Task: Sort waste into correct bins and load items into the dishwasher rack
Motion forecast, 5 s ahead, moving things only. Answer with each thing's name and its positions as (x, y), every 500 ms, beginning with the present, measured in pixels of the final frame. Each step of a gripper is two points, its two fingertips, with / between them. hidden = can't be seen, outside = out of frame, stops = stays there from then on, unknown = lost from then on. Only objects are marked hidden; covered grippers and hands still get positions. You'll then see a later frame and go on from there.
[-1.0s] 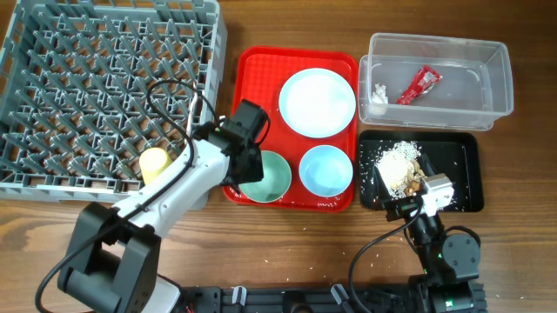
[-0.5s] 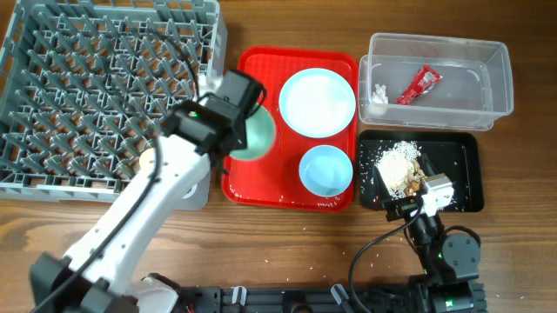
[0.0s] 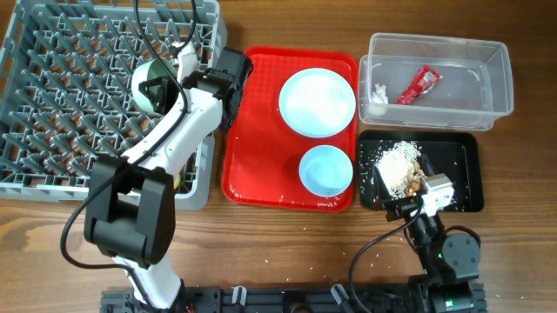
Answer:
green bowl: (152, 85) (150, 87) (176, 100) (186, 117) stops
light blue bowl: (326, 170) (326, 170) (326, 170) (322, 171) (312, 170) (304, 165) (232, 134) (109, 88) (130, 94) hidden (159, 114)
robot's left gripper: (142, 88)/(142, 88) (142, 84)/(142, 84) (169, 92)/(191, 101) (297, 161)/(321, 165) (286, 166)/(312, 168) (274, 158)/(285, 158) (201, 114)/(201, 114) (90, 96)/(90, 96) (114, 100)/(126, 101) (133, 93)/(173, 89) (280, 113)/(303, 111)

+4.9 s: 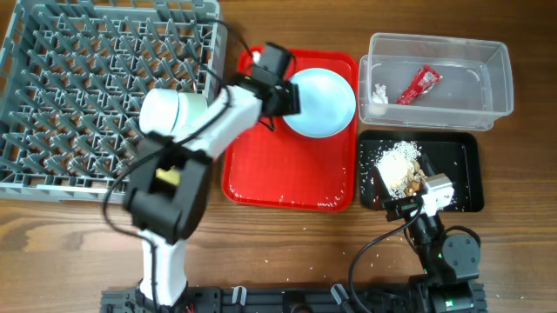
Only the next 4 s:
light blue plate: (317, 103) (279, 122) (71, 57) (83, 73) (95, 89) (104, 102) stops
robot's left gripper: (269, 104)/(295, 102) (243, 116)/(243, 116) (52, 86)/(52, 86) (74, 66)/(74, 66) (58, 57)/(58, 57) (66, 48)/(127, 55) (175, 101)/(234, 107) (133, 134)/(186, 135) (168, 162)/(212, 169)

